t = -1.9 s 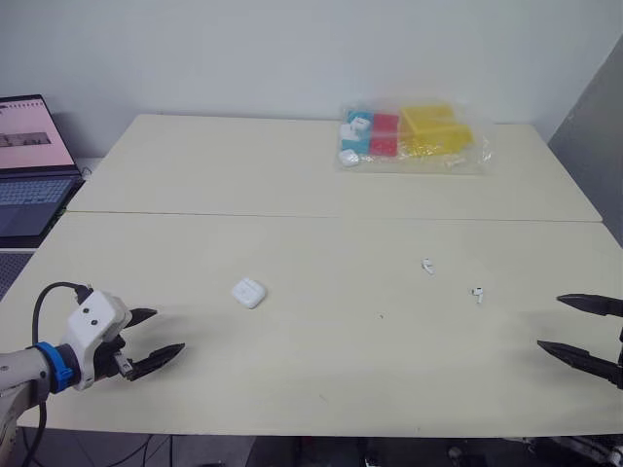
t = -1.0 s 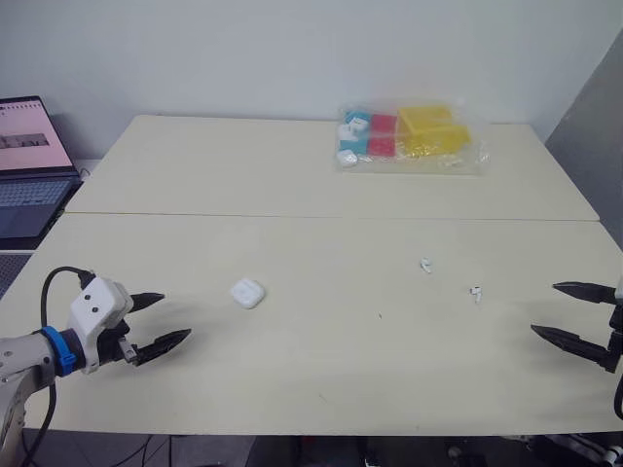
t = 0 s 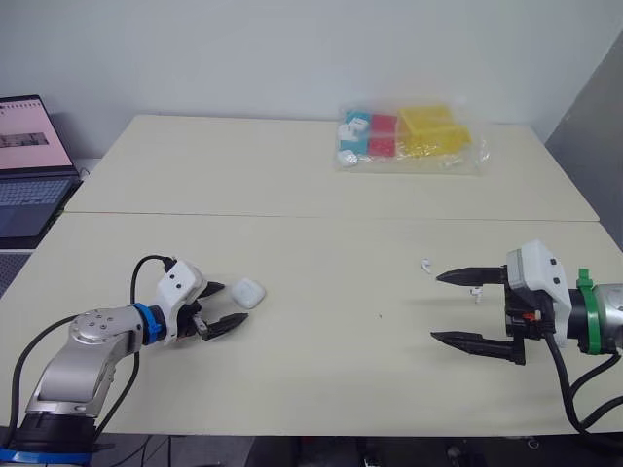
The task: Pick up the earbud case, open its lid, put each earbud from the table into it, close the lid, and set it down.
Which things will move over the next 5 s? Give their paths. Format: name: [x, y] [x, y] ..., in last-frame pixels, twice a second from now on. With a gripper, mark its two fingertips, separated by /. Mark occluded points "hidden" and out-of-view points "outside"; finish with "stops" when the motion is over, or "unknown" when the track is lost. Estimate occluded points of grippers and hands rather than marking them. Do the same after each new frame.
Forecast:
white earbud case: [248, 293] [252, 291] [254, 289] [254, 287] [321, 292] [369, 292] [369, 290] [369, 290] [376, 291] [388, 292] [392, 299]
left gripper: [225, 286]/[248, 315] [236, 279]/[258, 307] [244, 277]/[269, 302] [244, 277]/[266, 299] [318, 276]/[330, 307] [372, 270]/[378, 313] [371, 270]/[376, 312] [371, 270]/[375, 311] [371, 271]/[378, 313] [372, 272]/[381, 316] [377, 274]/[386, 319]
right gripper: [435, 278]/[430, 334] [416, 278]/[414, 336] [410, 279]/[408, 337] [404, 274]/[402, 331] [406, 270]/[390, 307] [385, 270]/[364, 289] [378, 284]/[361, 302] [372, 291]/[362, 305] [379, 289]/[372, 303] [392, 285]/[388, 303] [397, 288]/[395, 309]

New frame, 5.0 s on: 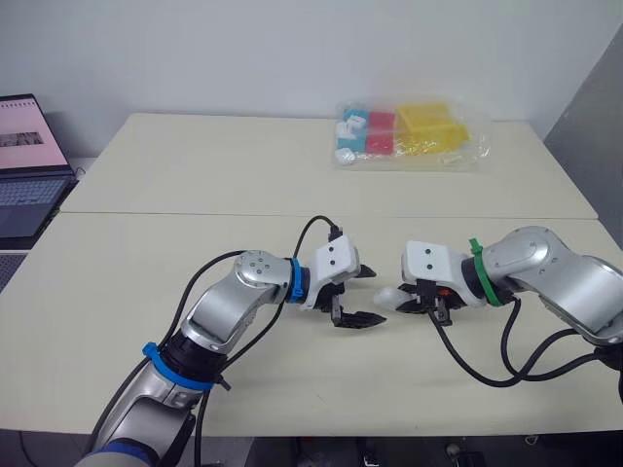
white earbud case: [392, 299] [386, 301] [385, 301] [385, 305] [385, 294] [384, 277] [374, 280] [378, 291] [372, 277] [368, 270] [369, 270]
left gripper: [377, 274]/[386, 319] [380, 277]/[388, 321] [377, 290]/[386, 311] [378, 295]/[388, 317] [378, 286]/[388, 306] [377, 271]/[388, 289] [368, 274]/[379, 291] [369, 289]/[381, 306] [364, 278]/[376, 292] [362, 272]/[374, 285] [362, 274]/[375, 286]
right gripper: [397, 288]/[395, 309] [391, 289]/[388, 311] [390, 290]/[387, 311] [402, 283]/[404, 327] [400, 260]/[399, 312] [393, 232]/[386, 286] [385, 233]/[377, 286] [394, 238]/[387, 291] [454, 257]/[431, 285] [483, 271]/[453, 283] [475, 279]/[448, 287]

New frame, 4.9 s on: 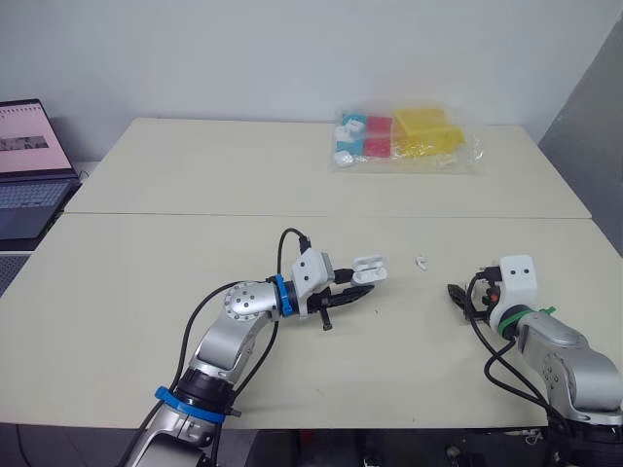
white earbud case: [369, 270] [370, 271] [367, 274] [361, 277] [362, 277] [367, 277] [370, 279] [370, 281] [370, 273] [367, 248] [366, 235]
white earbud: hidden hidden hidden [490, 330] [495, 331] [496, 332] [496, 332] [494, 330] [469, 297] [410, 250] [376, 224]
left gripper: [362, 273]/[375, 286] [363, 274]/[375, 287] [360, 277]/[373, 289] [355, 281]/[367, 293] [355, 281]/[368, 293] [360, 281]/[373, 293] [363, 283]/[377, 294] [363, 285]/[377, 297] [363, 278]/[376, 289] [362, 253]/[376, 264] [361, 240]/[375, 252]
right gripper: [477, 275]/[448, 284] [465, 291]/[449, 299] [466, 310]/[463, 319] [478, 321]/[485, 340] [485, 315]/[494, 343] [492, 313]/[497, 343] [490, 314]/[495, 342] [488, 320]/[492, 337] [464, 290]/[465, 303] [406, 242]/[402, 256] [376, 216]/[367, 228]

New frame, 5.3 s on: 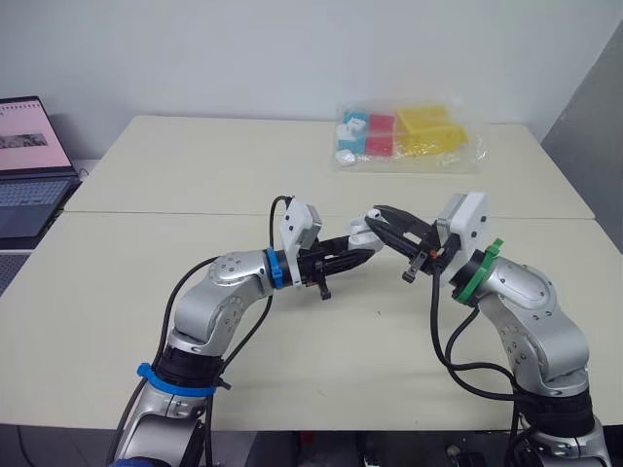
white earbud case: [366, 234] [363, 232] [365, 231] [357, 233] [354, 238] [355, 242] [354, 242] [353, 248] [352, 254] [352, 257] [356, 259]
white earbud: [373, 215] [374, 222] [374, 228] [367, 233] [364, 239] [365, 243] [364, 243] [363, 248] [362, 254] [362, 257] [366, 259]
white earbud: hidden hidden hidden hidden hidden [426, 263] [426, 264] [452, 293] [484, 329] [496, 343] [496, 343]
left gripper: [360, 239]/[375, 251] [358, 237]/[373, 250] [358, 237]/[374, 249] [351, 239]/[366, 250] [348, 244]/[362, 255] [349, 247]/[363, 259] [349, 247]/[362, 258] [347, 252]/[361, 263] [346, 258]/[360, 270] [346, 261]/[360, 272] [350, 262]/[364, 275]
right gripper: [374, 206]/[364, 218] [374, 215]/[365, 226] [379, 216]/[363, 238] [411, 216]/[384, 252] [433, 231]/[405, 261] [433, 249]/[411, 266] [427, 257]/[415, 266] [448, 287]/[444, 297] [476, 322]/[479, 336] [483, 319]/[491, 348] [488, 315]/[497, 355]

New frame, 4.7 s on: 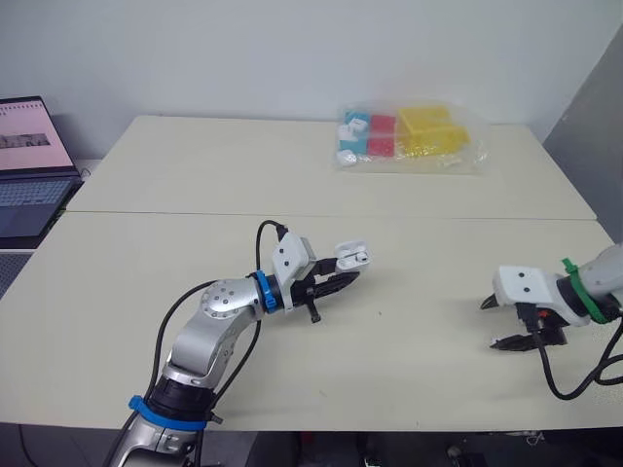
white earbud case: [352, 257] [358, 260] [359, 260] [359, 260] [359, 257] [362, 245] [359, 234] stops
white earbud: [362, 257] [368, 260] [368, 260] [369, 260] [369, 257] [373, 247] hidden hidden hidden hidden [370, 237]
white earbud: [496, 343] [496, 343] [496, 345] [496, 344] [475, 325] [391, 254] [356, 223] [353, 231] [352, 236] [353, 237] [356, 240]
left gripper: [347, 261]/[360, 272] [352, 264]/[366, 276] [353, 264]/[367, 276] [353, 264]/[367, 276] [353, 261]/[367, 274] [356, 249]/[371, 260] [355, 239]/[369, 250] stops
right gripper: [480, 308]/[490, 346] [494, 319]/[502, 361] [492, 328]/[499, 356] [491, 335]/[495, 350] [469, 318]/[471, 330] [385, 247]/[381, 260] [354, 216]/[347, 226] [352, 224]/[344, 235] [354, 229]/[343, 243] [365, 228]/[344, 254] [377, 218]/[353, 249]

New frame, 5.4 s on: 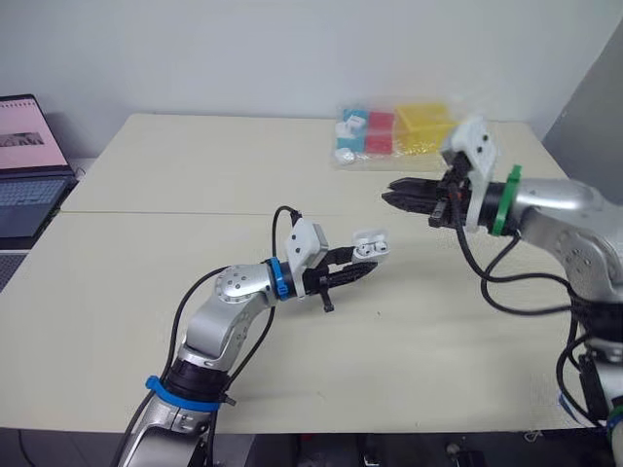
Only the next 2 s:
white earbud case: [370, 247] [376, 259] [382, 271] [384, 281] [370, 286]
left gripper: [363, 250]/[378, 263] [370, 260]/[383, 272] [377, 270]/[389, 281] [372, 279]/[384, 292] [321, 281]/[336, 306]
right gripper: [387, 186]/[382, 196] [396, 217]/[391, 225] [404, 248]/[401, 254] [413, 276]/[411, 281] [422, 288]/[420, 298]

